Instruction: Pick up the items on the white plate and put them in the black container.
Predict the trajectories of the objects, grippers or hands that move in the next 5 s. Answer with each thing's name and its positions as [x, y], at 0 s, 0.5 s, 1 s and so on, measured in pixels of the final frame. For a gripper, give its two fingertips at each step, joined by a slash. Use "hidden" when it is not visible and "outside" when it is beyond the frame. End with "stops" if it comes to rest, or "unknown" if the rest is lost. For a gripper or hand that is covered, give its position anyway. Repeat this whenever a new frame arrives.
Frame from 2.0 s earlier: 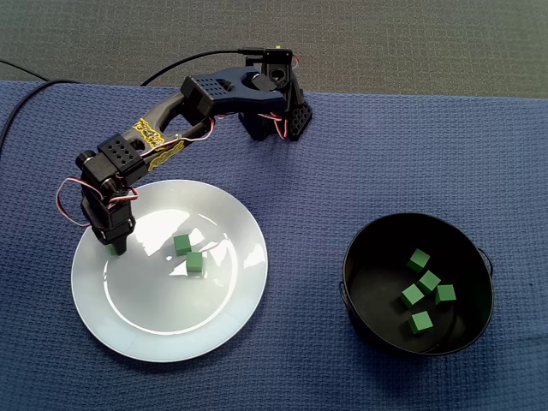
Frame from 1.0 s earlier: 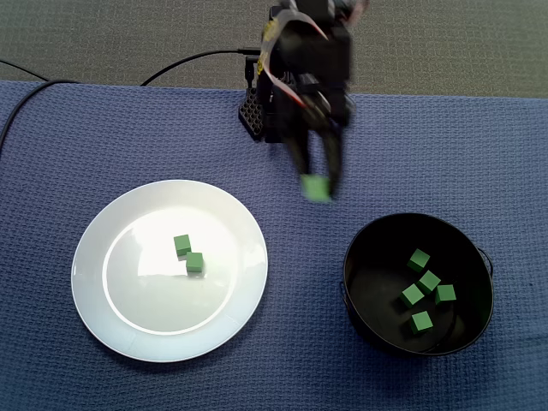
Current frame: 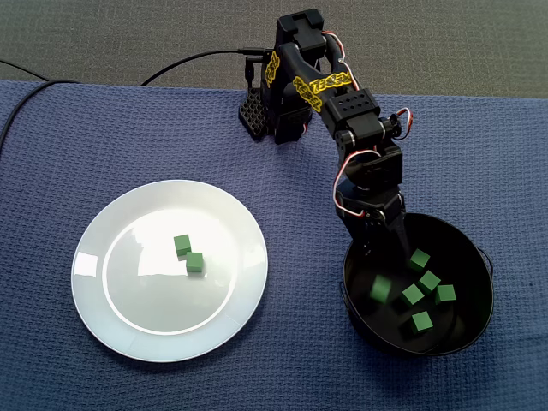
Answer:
green cube: [182, 245] [182, 245] [182, 245] [182, 245] hidden hidden hidden [178, 251] [175, 253] stops
gripper: [369, 258]/[385, 266] [307, 220]/[319, 246] [221, 203]/[207, 232] [206, 215]/[195, 245] [198, 224]/[189, 254] [194, 229]/[185, 258] [191, 236]/[183, 262] [196, 238]/[189, 264] [198, 235]/[191, 261] [196, 240]/[191, 257] [196, 242]/[195, 244]

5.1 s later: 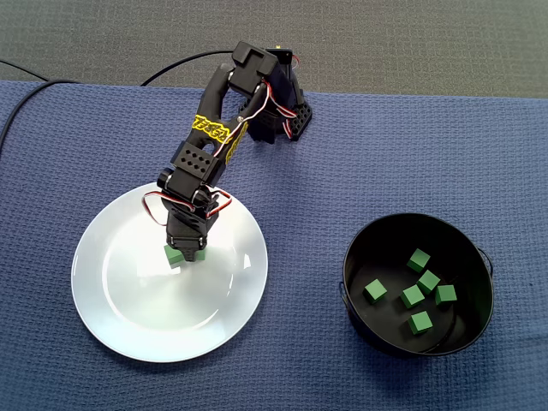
green cube: [197, 252] [201, 208] [271, 227] [357, 261] [406, 280] [398, 276] stops
green cube: [174, 253] [174, 253] [174, 253] [174, 253] [174, 253] [174, 253] [174, 253] [174, 253] [174, 253] [175, 248] [178, 241]
gripper: [196, 241]/[195, 244] [178, 207]/[177, 210] [355, 177]/[357, 176] [409, 276]/[411, 277] [404, 282]/[424, 290] [317, 186]/[349, 197] [148, 192]/[150, 223] [157, 223]/[157, 252] [160, 232]/[161, 254] [162, 236]/[163, 251] [168, 236]/[168, 236]

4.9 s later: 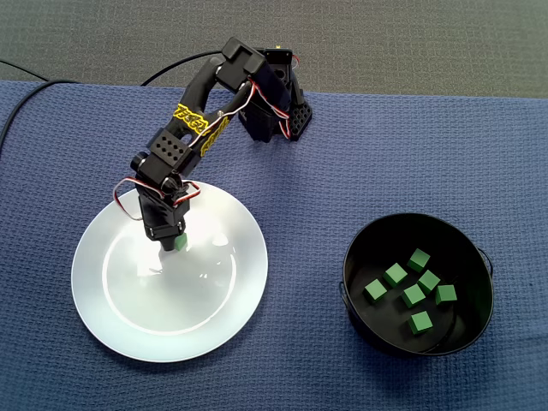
green cube: [178, 241] [179, 241] [180, 239] [180, 240] [179, 241] [179, 241] [177, 240] [175, 234] [176, 204] [210, 189] [376, 233]
gripper: [165, 236]/[165, 237] [172, 233]/[172, 253] [178, 223]/[176, 245] [179, 229]/[181, 250] [179, 230]/[185, 250] [177, 228]/[184, 245] [170, 226]/[175, 238] [168, 226]/[169, 228] [145, 212]/[145, 215] [218, 176]/[220, 176] [397, 227]/[401, 226]

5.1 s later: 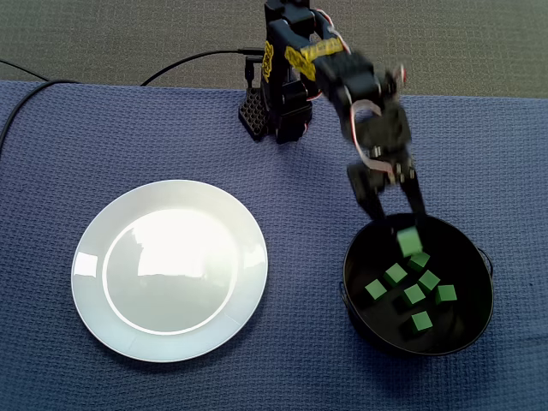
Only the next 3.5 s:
green cube: [409, 241] [394, 283] [398, 296] stops
gripper: [399, 243]/[402, 243] [383, 286]/[386, 286] [392, 256]/[410, 253] [318, 142]/[327, 141] [258, 162]/[267, 163] [256, 198]/[264, 199] [259, 180]/[269, 182] [254, 178]/[266, 182]

